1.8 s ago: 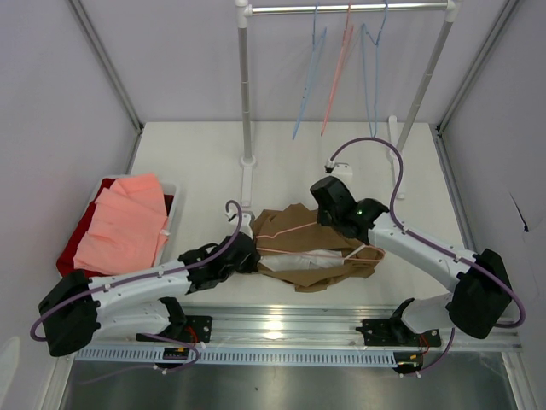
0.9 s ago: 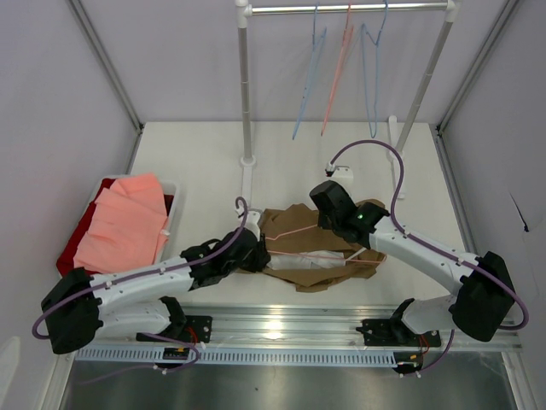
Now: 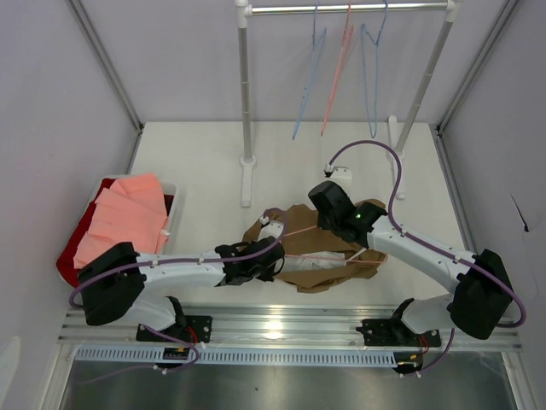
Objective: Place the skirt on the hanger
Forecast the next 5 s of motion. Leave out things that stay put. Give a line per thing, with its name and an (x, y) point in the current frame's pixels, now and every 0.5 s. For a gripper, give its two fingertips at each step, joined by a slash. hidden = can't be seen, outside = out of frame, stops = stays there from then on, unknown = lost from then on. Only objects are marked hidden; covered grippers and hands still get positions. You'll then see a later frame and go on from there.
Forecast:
robot's left gripper: (270, 268)/(272, 269) (273, 262)/(273, 262) (262, 257)/(262, 257) (253, 251)/(253, 251) (250, 248)/(250, 248) (248, 246)/(248, 246) (248, 244)/(248, 244) (248, 244)/(248, 244) (256, 239)/(256, 239) (257, 240)/(257, 240) (258, 234)/(258, 234)

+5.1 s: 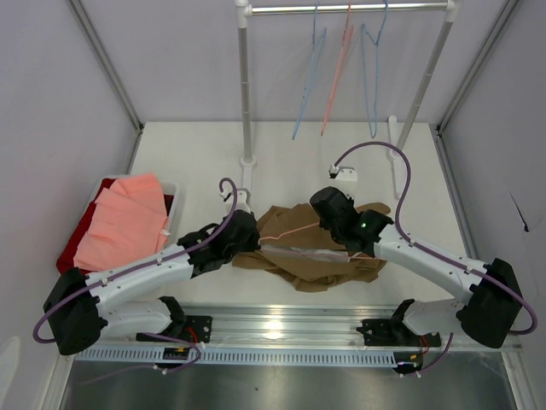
robot's left gripper: (258, 235)/(258, 235) (256, 236)/(256, 236) (255, 237)/(255, 237) (255, 239)/(255, 239) (257, 237)/(257, 237) (259, 234)/(259, 234) (255, 243)/(255, 243) (258, 245)/(258, 245) (259, 245)/(259, 245) (257, 245)/(257, 245) (254, 248)/(254, 248)
robot's right gripper: (329, 211)/(331, 211) (332, 210)/(333, 211) (333, 207)/(335, 208) (334, 208)/(335, 208) (335, 208)/(336, 208) (333, 209)/(335, 209) (325, 214)/(329, 214) (315, 217)/(326, 217) (315, 219)/(316, 219) (327, 217)/(327, 217) (333, 213)/(334, 213)

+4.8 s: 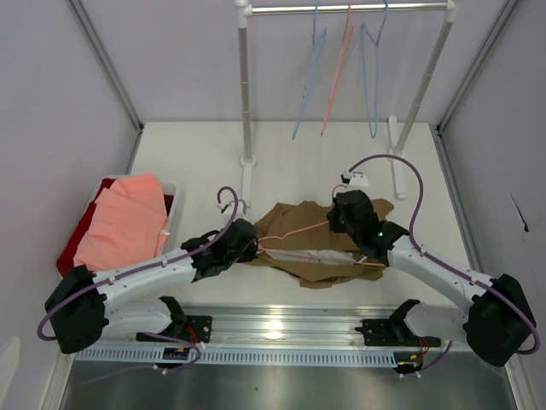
pink wire hanger: (325, 237) (325, 236) (327, 236) (328, 240) (328, 240) (328, 243) (327, 243) (326, 243) (325, 238) (323, 227) (323, 210)
robot's left gripper: (255, 247)/(255, 247) (255, 247)/(255, 247) (254, 245)/(254, 245) (254, 246)/(254, 246) (254, 245)/(254, 245) (254, 244)/(254, 244) (256, 242)/(256, 242) (260, 243)/(260, 243) (263, 238)/(263, 238) (275, 227)/(275, 227) (279, 218)/(280, 218)
robot's right gripper: (332, 214)/(332, 214) (332, 214)/(332, 214) (337, 213)/(337, 213) (335, 219)/(336, 219) (335, 220)/(335, 220) (334, 223)/(334, 223) (334, 223)/(334, 223) (333, 222)/(333, 222) (332, 218)/(332, 218) (328, 207)/(328, 207) (327, 189)/(327, 189)

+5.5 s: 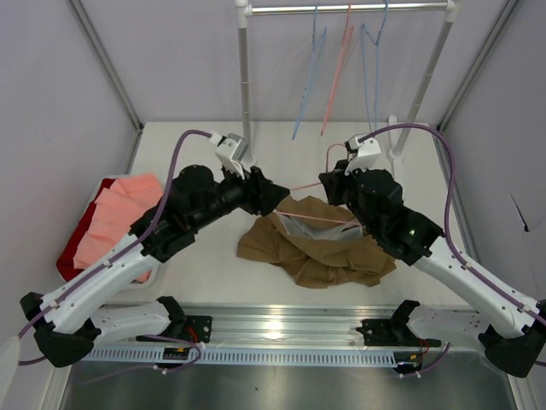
brown skirt: (317, 243) (317, 244) (317, 246) (316, 249) (316, 251) stops
pink wire hanger: (325, 196) (322, 202) (322, 209) (323, 210) (320, 212) (318, 215) (317, 219) (317, 221) (315, 213) stops
robot's left gripper: (273, 183)/(289, 190) (288, 182)/(303, 196) (289, 182)/(303, 200) (299, 185)/(308, 205) (305, 196)/(309, 209) (308, 208)/(308, 208) (313, 209)/(313, 210) (317, 216)/(317, 216) (314, 203)/(315, 203) (314, 197)/(314, 197) (319, 200)/(320, 200)
robot's right gripper: (324, 174)/(324, 174) (313, 176)/(313, 176) (312, 182)/(312, 182) (310, 184)/(310, 184) (313, 182)/(314, 182) (314, 182)/(314, 182) (317, 181)/(318, 180) (312, 174)/(333, 171) (315, 175)/(341, 174) (319, 177)/(341, 179) (321, 187)/(344, 190)

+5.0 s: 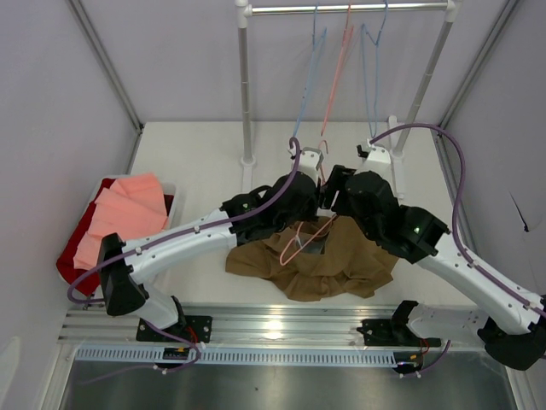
brown skirt: (317, 255) (317, 255) (317, 254) (317, 254) (317, 253) (313, 248) (278, 237) (261, 235) (258, 235) (264, 189) (269, 159)
pink wire hanger: (319, 212) (317, 209) (314, 210) (314, 212) (311, 210) (292, 196) (265, 172) (254, 170) (240, 163) (257, 115) (256, 79)
robot's left gripper: (319, 200)/(320, 200) (317, 199)/(318, 199) (314, 200)/(314, 200) (316, 202)/(316, 202) (312, 202)/(312, 202) (291, 187)/(291, 187) (262, 155)/(262, 155) (258, 155)/(258, 155) (233, 161)/(234, 161) (259, 90)/(259, 90) (255, 66)/(256, 66)
robot's right gripper: (322, 187)/(344, 190) (318, 184)/(339, 188) (314, 183)/(335, 187) (314, 182)/(332, 188) (312, 183)/(334, 188) (324, 156)/(350, 160) (338, 140)/(365, 146) (342, 141)/(369, 147) (340, 141)/(367, 147) (346, 140)/(374, 146) (357, 141)/(386, 147)

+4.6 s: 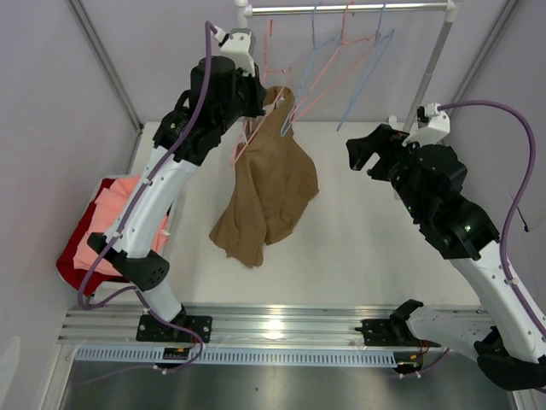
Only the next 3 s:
brown skirt: (266, 177) (270, 154) (268, 145) stops
pink wire hanger: (263, 102) (253, 73) (258, 66) (260, 75) stops
robot's left gripper: (263, 90)/(263, 90) (252, 56)/(252, 56) (252, 50)/(252, 50) (260, 66)/(260, 66) (238, 76)/(260, 78) (217, 119)/(241, 124) unknown
robot's right gripper: (351, 140)/(379, 146) (357, 142)/(386, 148) (357, 145)/(386, 150) (354, 150)/(382, 155) (350, 156)/(379, 161) (342, 172)/(375, 175) unknown

